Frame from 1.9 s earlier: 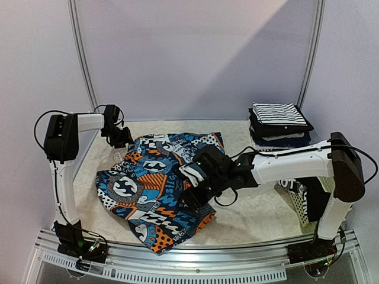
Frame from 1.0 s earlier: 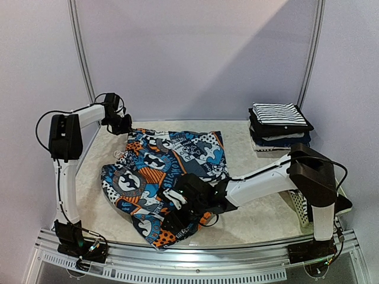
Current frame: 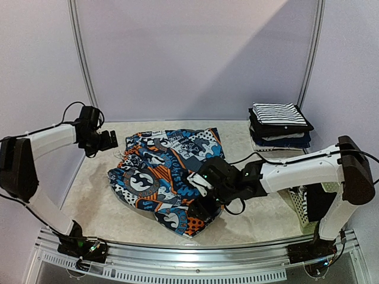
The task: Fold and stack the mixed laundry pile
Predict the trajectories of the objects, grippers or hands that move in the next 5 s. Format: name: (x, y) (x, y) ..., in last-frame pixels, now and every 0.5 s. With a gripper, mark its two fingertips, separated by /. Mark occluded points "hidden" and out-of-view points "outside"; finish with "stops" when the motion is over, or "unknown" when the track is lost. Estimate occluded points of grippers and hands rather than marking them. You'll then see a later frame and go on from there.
blue and orange patterned shorts: (169, 176) (169, 176) (169, 176) (170, 176) (172, 172) (175, 170) (179, 169) (181, 169) (182, 166) (184, 160) (184, 153)
robot's left gripper: (99, 151)/(118, 144) (97, 182)/(115, 177) (102, 185)/(115, 180) (107, 178)/(112, 175) (102, 175)/(111, 170) (102, 185)/(111, 179) (118, 186)/(124, 183) (126, 181)/(126, 181) (111, 180)/(111, 180) (114, 171)/(115, 171) (118, 166)/(119, 166)
robot's right gripper: (188, 216)/(200, 204) (183, 250)/(191, 235) (182, 240)/(187, 233) (193, 233)/(193, 232) (212, 221)/(212, 220) (223, 212)/(224, 212) (234, 206)/(235, 205) (244, 202)/(245, 201) (243, 164)/(244, 163) (236, 127)/(237, 127) (218, 107)/(218, 106)

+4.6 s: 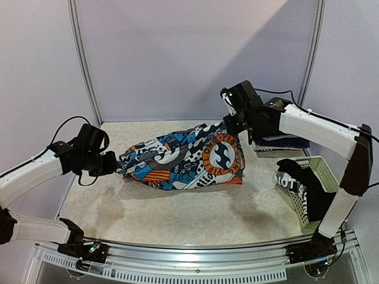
blue and orange patterned shorts: (185, 158) (184, 152) (179, 148) (177, 150) stops
robot's left gripper: (116, 167)/(116, 167) (117, 165)/(117, 165) (117, 158)/(117, 158) (116, 154)/(122, 152) (101, 141)/(120, 137) (126, 143)/(134, 142) (133, 145)/(144, 143) (133, 142)/(147, 139) (115, 144)/(133, 140) (118, 165)/(130, 159) (123, 161)/(130, 156)
robot's right gripper: (234, 120)/(234, 119) (214, 108)/(214, 107) (206, 106)/(207, 106) (209, 117)/(213, 114) (207, 118)/(224, 108) (205, 134)/(211, 132) (211, 162)/(216, 161) (212, 167)/(218, 166) (199, 137)/(206, 135) (189, 145)/(194, 145) (195, 147)/(200, 148)

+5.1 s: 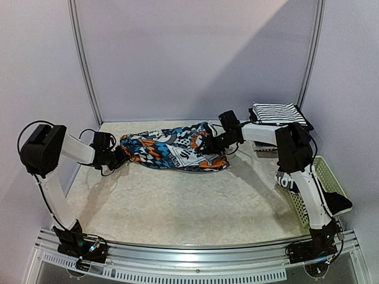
blue and orange patterned shorts: (176, 149) (175, 150) (177, 157) (185, 168) (187, 172) (186, 172) (185, 171) stops
robot's left gripper: (127, 159)/(129, 157) (120, 165)/(121, 164) (123, 173)/(124, 173) (130, 160)/(131, 160) (116, 148)/(133, 148) (141, 142)/(150, 142) (137, 155)/(146, 154) (123, 158)/(139, 156) (111, 169)/(127, 165) (117, 173)/(129, 167) (127, 168)/(127, 168)
robot's right gripper: (198, 151)/(203, 152) (203, 153)/(208, 155) (212, 163)/(216, 164) (215, 190)/(221, 190) (214, 170)/(222, 168) (208, 164)/(215, 163) (218, 160)/(224, 160) (217, 154)/(223, 154) (205, 153)/(213, 151) (210, 162)/(218, 159) (208, 163)/(217, 160)

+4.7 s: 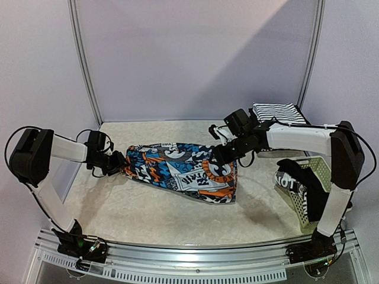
blue and orange patterned shorts: (182, 170) (183, 170) (185, 170) (188, 170) (189, 171) (190, 171) (195, 172) (198, 173) (202, 173) (206, 174) (208, 176)
robot's left gripper: (121, 170)/(129, 165) (125, 165)/(125, 165) (126, 149)/(126, 149) (135, 135)/(135, 135) (155, 133)/(155, 133) (157, 128)/(157, 128) (174, 133)/(174, 133) (185, 140)/(185, 140) (204, 142)/(204, 142) (225, 151)/(226, 152) (233, 162)/(233, 162)
robot's right gripper: (209, 162)/(218, 159) (201, 163)/(210, 160) (172, 164)/(180, 163) (163, 173)/(170, 172) (171, 175)/(180, 173) (172, 182)/(175, 181) (173, 197)/(177, 196) (209, 194)/(216, 191) (228, 188)/(233, 187) (225, 186)/(231, 185) (231, 189)/(237, 188)

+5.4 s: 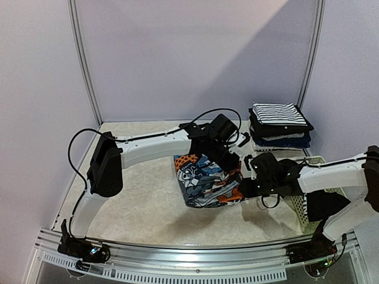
robot's left gripper: (234, 163)/(237, 167) (220, 153)/(230, 158) (195, 162)/(203, 165) (194, 171)/(201, 174) (192, 165)/(203, 171) (210, 172)/(218, 178) (211, 186)/(217, 191) (211, 192)/(216, 196) (211, 194)/(215, 197) stops
robot's right gripper: (239, 188)/(246, 187) (245, 173)/(253, 173) (220, 164)/(227, 164) (239, 195)/(245, 194) (232, 162)/(242, 161) (230, 145)/(241, 145) (223, 162)/(228, 163) (221, 162)/(225, 163) (221, 167)/(224, 168) (221, 161)/(222, 161) (223, 152)/(223, 152)

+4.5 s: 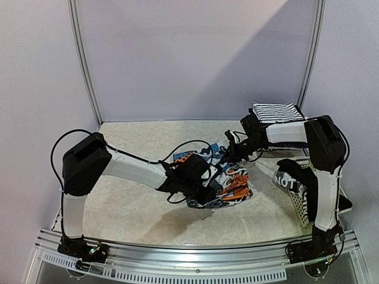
blue and orange patterned shorts: (213, 177) (213, 177) (213, 176) (213, 176) (213, 176) (212, 176) (210, 174) (207, 175) (203, 175) stops
robot's left gripper: (211, 196)/(215, 198) (212, 195)/(215, 198) (207, 185)/(219, 193) (205, 168)/(221, 185) (236, 177)/(243, 200) (236, 175)/(241, 198) (237, 188)/(237, 188) (223, 188)/(223, 188) (219, 191)/(219, 191) stops
robot's right gripper: (221, 161)/(222, 161) (223, 152)/(223, 152) (223, 148)/(226, 149) (228, 143)/(246, 144) (266, 150)/(286, 157) (281, 143)/(301, 153) (277, 147)/(297, 156) (246, 155)/(261, 166) (226, 166)/(239, 179) (221, 173)/(233, 186) (217, 168)/(227, 184)

